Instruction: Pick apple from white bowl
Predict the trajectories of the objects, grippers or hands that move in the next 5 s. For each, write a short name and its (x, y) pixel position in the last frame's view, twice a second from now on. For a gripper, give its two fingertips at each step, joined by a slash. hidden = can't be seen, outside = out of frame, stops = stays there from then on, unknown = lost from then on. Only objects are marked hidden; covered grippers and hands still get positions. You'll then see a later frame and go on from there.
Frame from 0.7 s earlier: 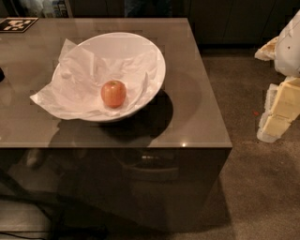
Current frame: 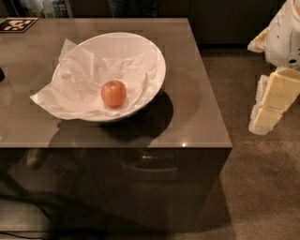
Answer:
robot gripper: (258, 131)/(250, 48) (234, 119)/(226, 37) (219, 112)/(209, 27) (196, 102)/(185, 18) (150, 80)/(139, 7) (117, 65)/(109, 0) (116, 68)/(111, 8) (116, 74)/(114, 21) (115, 82)/(117, 34) (111, 91)/(115, 46) (110, 94)/(114, 49)

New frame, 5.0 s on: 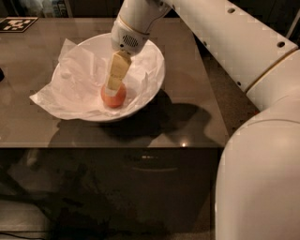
red apple: (113, 94) (113, 94) (113, 94) (113, 93) (113, 93) (115, 92) (121, 87) (133, 56) (144, 26) stops
robot gripper: (110, 94)/(114, 49) (110, 105)/(115, 61) (110, 108)/(115, 69) (110, 108)/(115, 75) (110, 108)/(115, 81) (111, 106)/(116, 80) (117, 102)/(123, 74) (128, 73)/(134, 42) (139, 44)/(146, 10) stops

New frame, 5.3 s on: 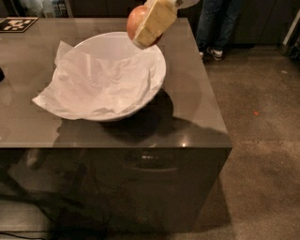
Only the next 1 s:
red apple: (145, 26) (143, 22) (137, 7)
robot gripper: (139, 45)/(146, 11) (137, 40)/(144, 8) (131, 25)/(137, 0)

